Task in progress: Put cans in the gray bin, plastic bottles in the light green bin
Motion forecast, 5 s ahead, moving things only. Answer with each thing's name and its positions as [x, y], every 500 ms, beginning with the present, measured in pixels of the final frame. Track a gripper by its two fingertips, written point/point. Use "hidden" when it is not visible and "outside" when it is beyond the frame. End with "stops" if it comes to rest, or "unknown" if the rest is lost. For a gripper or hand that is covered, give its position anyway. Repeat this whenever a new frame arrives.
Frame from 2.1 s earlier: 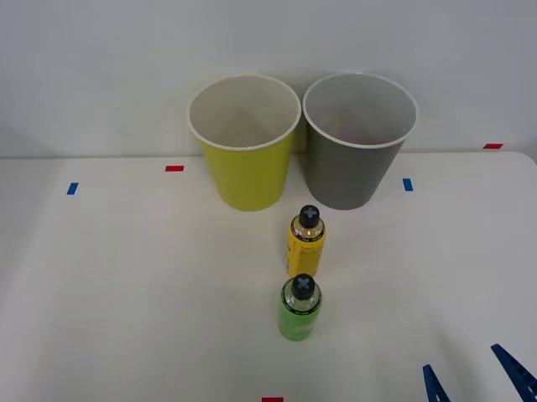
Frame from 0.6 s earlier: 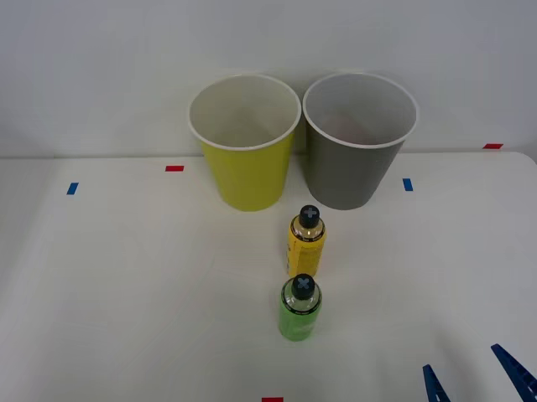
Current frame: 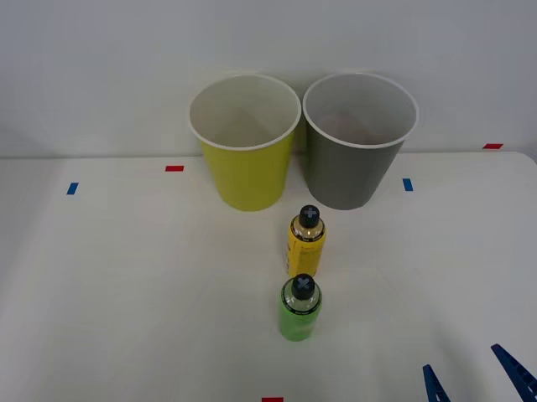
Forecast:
robot's right gripper: [431, 372]/[494, 353] [431, 372]/[494, 353] [418, 378]/[479, 354] [370, 381]/[433, 351] [333, 360]/[390, 325] [300, 362]/[351, 320] [282, 326]/[329, 288] [269, 312]/[316, 275] [267, 316]/[314, 277] [266, 316]/[312, 277] [269, 306]/[301, 280]

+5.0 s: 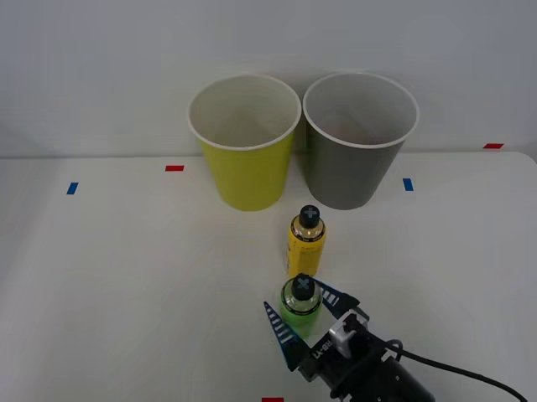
green plastic bottle: [300, 307] [297, 304] [296, 298] [280, 262] [255, 171] [237, 76] [233, 44] [236, 34] [233, 69] [233, 122] [230, 150]
robot's right gripper: [269, 306]/[301, 280] [280, 291]/[289, 284] [280, 291]/[289, 284] [264, 257]/[275, 250] [233, 152]/[246, 148] [214, 47]/[228, 49] [228, 7]/[239, 8] [225, 17]/[237, 17] [220, 22]/[234, 21] [195, 24]/[255, 19] [195, 24]/[255, 19]

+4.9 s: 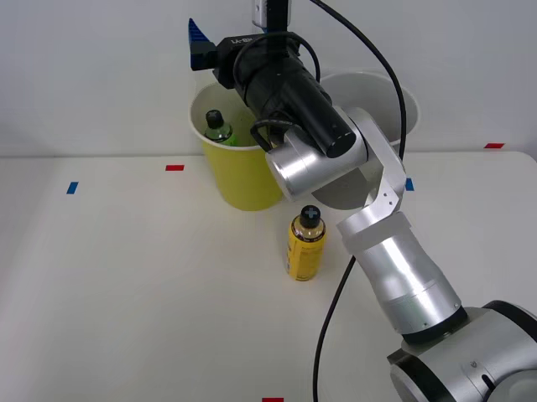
robot's right gripper: [195, 24]/[255, 19] [195, 24]/[255, 19] [185, 2]/[248, 1] outside [312, 129]/[375, 117] [387, 244]/[453, 229] [411, 295]/[480, 280] [429, 316]/[496, 306] [422, 309]/[485, 308] [425, 329]/[475, 324] [422, 343]/[459, 330]

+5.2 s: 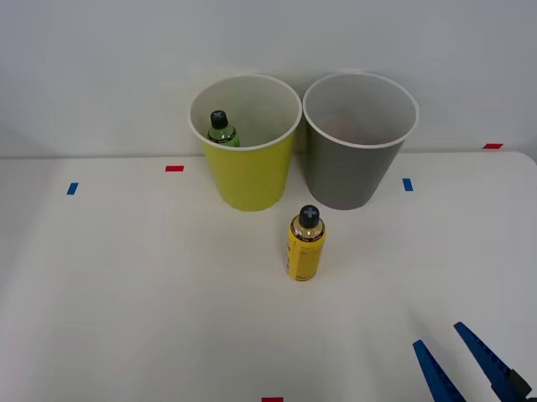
robot's right gripper: [422, 349]/[459, 331] [420, 346]/[466, 321] [425, 347]/[472, 324] stops

